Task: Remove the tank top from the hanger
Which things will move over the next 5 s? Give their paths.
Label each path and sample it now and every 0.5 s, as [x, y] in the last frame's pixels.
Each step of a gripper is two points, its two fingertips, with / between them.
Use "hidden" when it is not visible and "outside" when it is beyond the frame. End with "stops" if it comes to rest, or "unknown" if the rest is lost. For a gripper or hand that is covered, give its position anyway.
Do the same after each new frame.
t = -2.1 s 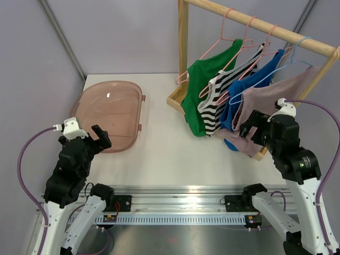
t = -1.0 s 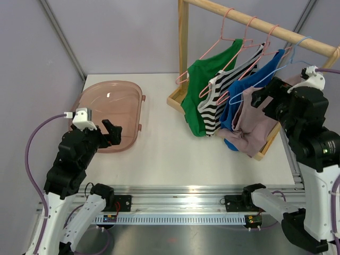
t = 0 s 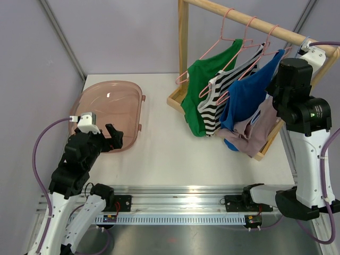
mauve tank top: [259, 121] [258, 122] [255, 127] [242, 153] [228, 168] [222, 168] [217, 164] [205, 161] [194, 166] [189, 173] [185, 172]
light blue hanger: [283, 84] [284, 85] [276, 106] [258, 149] [238, 160] [229, 153] [228, 154] [221, 145] [235, 110] [268, 85] [279, 102]
robot's left gripper: [102, 134]/[122, 132] [102, 134]/[122, 132] [106, 134]/[125, 134] [144, 125]/[154, 134] [175, 126]/[190, 145] [182, 120]/[199, 134] [187, 118]/[188, 118] [145, 106]/[146, 106] [175, 146]/[175, 146] [160, 148]/[160, 148] [133, 141]/[153, 143]
robot's right gripper: [278, 82]/[278, 82] [289, 75]/[289, 75] [272, 106]/[272, 106] [255, 157]/[255, 157] [241, 169]/[241, 169] [234, 159]/[234, 159] [233, 159]/[233, 159] [228, 161]/[228, 161] [228, 122]/[228, 122] [274, 100]/[274, 100] [271, 111]/[271, 111]

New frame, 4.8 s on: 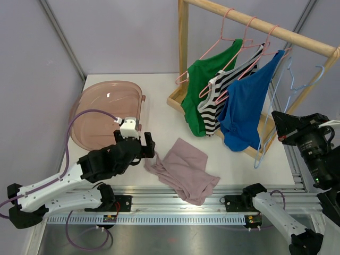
mauve tank top: [185, 172] [185, 172] [185, 172] [185, 172] [185, 172] [185, 172] [188, 172] [180, 163] [147, 130] [113, 108] [111, 122]
light blue hanger: [280, 105] [277, 97] [278, 88] [279, 79] [280, 81] [279, 79] [274, 79] [276, 77] stops
robot's left gripper: [134, 141]/[154, 143] [136, 142]/[156, 146] [139, 143]/[158, 149] [141, 144]/[160, 150] [145, 145]/[163, 152] [171, 159]/[187, 170] [179, 173]/[191, 182] [179, 171]/[180, 171] [144, 124]/[145, 124] [103, 96]/[106, 96] [100, 109]/[119, 103]
robot's right gripper: [275, 111]/[275, 111] [271, 95]/[271, 95] [267, 76]/[267, 76] [278, 74]/[278, 74] [274, 81]/[280, 83] [273, 92]/[298, 100] [247, 126]/[267, 121] [242, 131]/[262, 124] [245, 127]/[264, 120] [248, 109]/[266, 107] [251, 69]/[268, 78]

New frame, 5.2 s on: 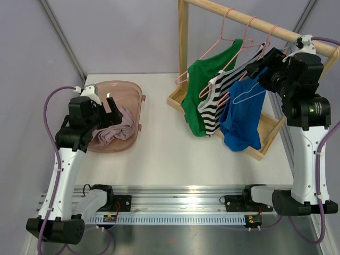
blue tank top: [245, 104] [245, 104] [245, 105] [246, 105] [242, 128] [232, 154] [228, 163] [226, 162] [212, 163] [193, 168] [196, 179]
pink hanger: [255, 69] [254, 69] [251, 66] [254, 72] [252, 123] [234, 159] [227, 171] [227, 171] [221, 165] [218, 150] [245, 105]
robot's left gripper: [102, 119]/[121, 114] [107, 120]/[126, 117] [109, 121]/[128, 118] [110, 121]/[128, 118] [125, 120]/[142, 124] [152, 127]/[165, 138] [181, 132]/[195, 149] [194, 134]/[194, 134] [147, 115]/[147, 115] [160, 123]/[161, 123] [175, 154]/[175, 154]
robot's right gripper: [249, 66]/[262, 75] [247, 66]/[257, 71] [247, 65]/[247, 65] [248, 66]/[248, 66] [247, 122]/[247, 122] [232, 179]/[232, 179] [229, 183]/[229, 183] [229, 184]/[229, 184] [225, 182]/[225, 182] [223, 169]/[223, 169] [239, 123]/[239, 123]

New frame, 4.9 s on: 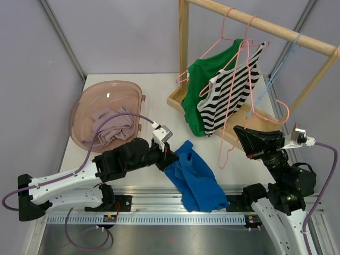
light blue hanger: [275, 78] [278, 78] [280, 78] [280, 79] [278, 77] [281, 77] [280, 77] [278, 78] [284, 81] stops
pink hanger: [243, 105] [258, 107] [249, 95] [250, 73] [254, 71] [257, 77] [257, 78] [255, 88] [262, 99] [269, 110] [270, 101]
black and white striped tank top: [228, 92] [228, 92] [229, 92] [232, 90] [234, 90] [238, 93] [237, 95] [239, 100] [241, 99] stops
pink hanger: [236, 61] [236, 61] [237, 61] [243, 57] [246, 59] [249, 64] [250, 64] [250, 70] stops
robot's left gripper: [179, 156]/[179, 157] [149, 145]/[167, 149] [142, 145]/[162, 150] [141, 145]/[161, 150] [142, 146]/[161, 152] [141, 146]/[161, 152] [142, 147]/[161, 152] [141, 147]/[160, 153] [143, 147]/[162, 154] stops
robot's right gripper: [236, 125]/[236, 125] [263, 121]/[263, 121] [240, 96]/[240, 96] [243, 70]/[243, 70] [248, 72]/[248, 72] [253, 80]/[253, 80] [247, 79]/[247, 79] [249, 87]/[249, 87] [256, 98]/[256, 98] [262, 116]/[262, 116] [260, 99]/[260, 99]

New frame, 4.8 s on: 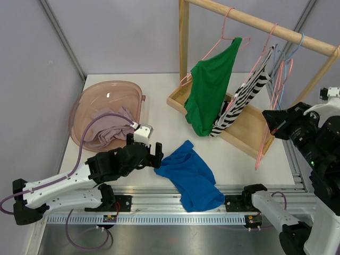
light blue hanger: [285, 81] [283, 81] [283, 80] [286, 81] [283, 80] [287, 81] [280, 76] [279, 74] [284, 78] stops
blue tank top: [191, 178] [191, 178] [191, 178] [191, 178] [193, 178] [199, 178] [172, 158] [136, 110] [108, 124] stops
pink hanger: [272, 110] [267, 81] [275, 76] [276, 77] [275, 77] [274, 75] [273, 73] [273, 72] [274, 74] [274, 74] [275, 77]
robot's left gripper: [144, 148]/[163, 154] [143, 149]/[162, 155] [145, 150]/[163, 157] [162, 158]/[178, 169] [175, 169]/[190, 182] [193, 177]/[193, 177] [166, 153]/[167, 153] [124, 103]/[124, 103] [93, 104]/[111, 95] [100, 127]/[120, 121] [102, 134]/[121, 130]
robot's right gripper: [266, 111]/[266, 111] [261, 83]/[261, 83] [273, 75]/[273, 75] [269, 80]/[276, 84] [265, 89]/[286, 98] [252, 119]/[273, 116] [251, 123]/[272, 119] [249, 118]/[269, 114] [249, 91]/[264, 90] [255, 58]/[268, 68] [241, 60]/[254, 69]

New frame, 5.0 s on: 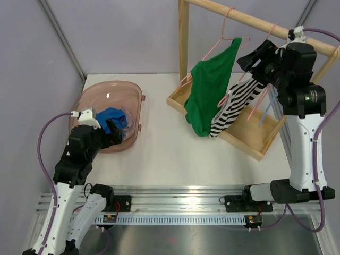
pink hanger: [275, 78] [271, 74] [274, 76] [273, 76] [267, 78] [274, 80] [273, 79] [271, 78] [269, 78] stops
black and white striped tank top: [241, 97] [237, 98] [236, 96] [231, 91] [224, 120] [215, 139] [211, 136] [207, 148] [187, 140] [180, 143] [184, 162]
pink hanger: [252, 70] [249, 67] [244, 65] [240, 62] [236, 111] [219, 138] [212, 130] [213, 132] [205, 134] [204, 124] [226, 89]
robot's left gripper: [102, 134]/[121, 130] [103, 133]/[122, 130] [103, 133]/[122, 129] [104, 133]/[123, 130] [119, 127]/[136, 129] [137, 114]/[149, 127] [151, 93]/[164, 113] [170, 91]/[182, 103] [154, 89]/[155, 89] [142, 92]/[143, 92] [173, 137]/[173, 137]
robot's right gripper: [240, 61]/[252, 69] [242, 66]/[244, 67] [243, 64]/[243, 64] [238, 62]/[238, 62] [234, 116]/[234, 116] [226, 155]/[226, 155] [220, 138]/[220, 138] [225, 145]/[225, 145] [220, 142]/[220, 142] [217, 148]/[217, 148] [224, 111]/[224, 111]

